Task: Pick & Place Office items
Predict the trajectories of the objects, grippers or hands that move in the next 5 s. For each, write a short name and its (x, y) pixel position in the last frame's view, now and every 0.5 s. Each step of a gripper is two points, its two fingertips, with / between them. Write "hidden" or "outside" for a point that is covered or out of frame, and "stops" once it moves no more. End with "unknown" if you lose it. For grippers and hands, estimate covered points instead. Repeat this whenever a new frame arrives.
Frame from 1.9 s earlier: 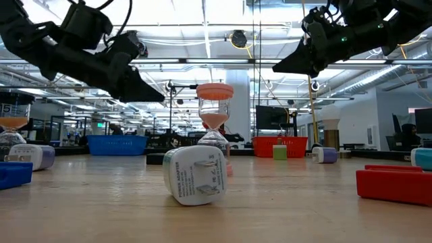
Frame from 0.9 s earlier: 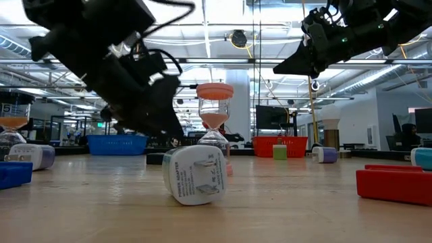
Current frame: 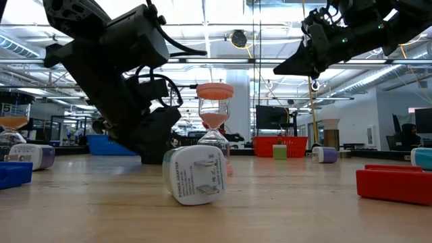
black stapler: (155, 159) (154, 131) (188, 114) (198, 133) hidden hidden hidden hidden hidden hidden hidden
robot's left gripper: (148, 160)/(163, 164) (154, 131)/(163, 134) (187, 117)/(194, 116) (198, 134)/(205, 132) (194, 141)/(202, 140) (192, 134)/(204, 132) (197, 96)/(197, 95) (186, 84)/(186, 84) (179, 84)/(179, 83) (180, 85)/(179, 84) (179, 88)/(178, 87)
robot's right gripper: (274, 68)/(274, 68) (274, 68)/(274, 68) (274, 68)/(274, 68) (274, 67)/(274, 67) (274, 67)/(274, 67) (274, 68)/(274, 68) (272, 62)/(272, 62) (272, 69)/(272, 69) (305, 92)/(306, 93) (329, 122)/(326, 120) (332, 147)/(323, 142)

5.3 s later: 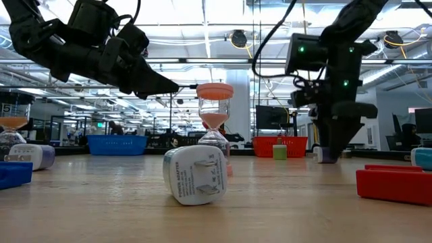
purple and white charger: (325, 155) (325, 155) (318, 154) (307, 151) (250, 95) (239, 84) (240, 83) (233, 83) (195, 94) (153, 105) (110, 115)
robot's left gripper: (179, 88)/(178, 87) (179, 88)/(178, 87) (177, 93)/(177, 92) (177, 93)/(177, 92) (183, 84)/(184, 80) (219, 70)/(221, 62) (237, 78)/(242, 76) (239, 78)/(241, 76) (203, 86)/(203, 86) (130, 97)/(135, 97) (108, 116)/(116, 116)
robot's right gripper: (332, 156)/(326, 152) (333, 153)/(327, 149) (326, 153)/(323, 151) (312, 149)/(309, 148) (244, 91)/(243, 94) (243, 83)/(241, 86) (242, 78)/(240, 82) (242, 76)/(240, 80) (246, 82)/(243, 86) (252, 91)/(251, 93) (249, 87)/(249, 88)

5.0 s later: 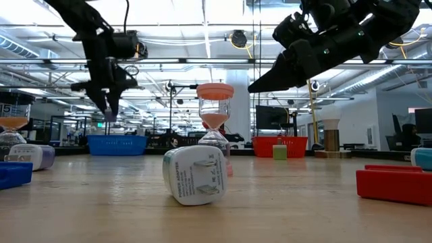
robot's left gripper: (108, 116)/(116, 116) (105, 128)/(113, 129) (102, 136)/(110, 137) (102, 141)/(110, 142) (103, 141)/(112, 142) (104, 141)/(114, 142) (104, 137)/(113, 138) (117, 133)/(124, 134) (121, 143)/(121, 143) (109, 143)/(110, 143) (120, 121)/(121, 122)

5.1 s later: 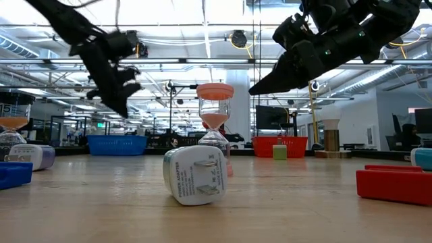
pink hourglass: (215, 130) (215, 130) (215, 130) (215, 130) (215, 130) (215, 130) (214, 126) (221, 96) (256, 60) (260, 105) (260, 123)
robot's left gripper: (129, 117)/(130, 117) (151, 84)/(151, 84) (151, 78)/(151, 77) stops
robot's right gripper: (251, 89)/(250, 90) (251, 88)/(251, 89) (261, 78)/(262, 80) (255, 46)/(252, 63) (226, 55)/(224, 77) (208, 93)/(207, 101) (208, 103)/(209, 109) (212, 53)/(212, 64) (256, 43)/(263, 45) (258, 95)/(267, 95) (254, 114)/(263, 113)

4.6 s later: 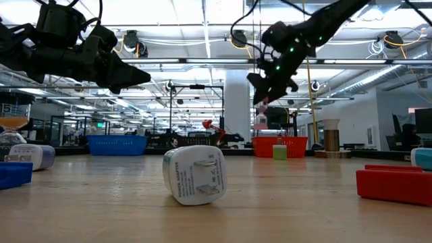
pink hourglass: (261, 114) (259, 125) (263, 132) (264, 135) stops
robot's left gripper: (151, 78)/(151, 76) (151, 78)/(151, 76) (151, 78)/(151, 76) (151, 78)/(151, 76) (151, 78)/(151, 76) (151, 78)/(151, 76) (151, 78)/(151, 76) (151, 78)/(151, 76) (152, 77)/(151, 75) (153, 68)/(152, 65) (152, 66)/(152, 66)
robot's right gripper: (255, 101)/(264, 101) (254, 113)/(262, 112) (258, 119)/(267, 118) (259, 123)/(268, 122) (259, 123)/(268, 123) (259, 123)/(269, 123) (257, 115)/(267, 114) (267, 86)/(271, 86) (276, 91)/(276, 91) (269, 74)/(270, 74) (269, 74)/(270, 75)

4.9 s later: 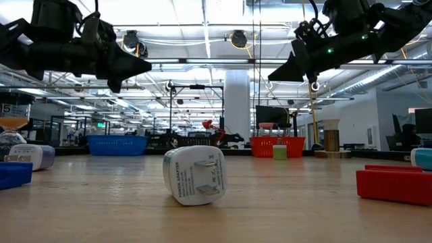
blue stapler: (13, 175) (13, 175) (13, 175) (13, 175) (13, 175) (13, 175) (13, 175) (22, 175) (45, 174) (65, 172) (65, 172)
robot's left gripper: (152, 65)/(152, 65) (151, 69)/(151, 68) (156, 76)/(156, 76) (142, 84)/(141, 84) (77, 75)/(60, 66) (6, 105)/outside outside outside (45, 156)/(44, 157) (120, 135)/(101, 137) (108, 132)/(36, 141)

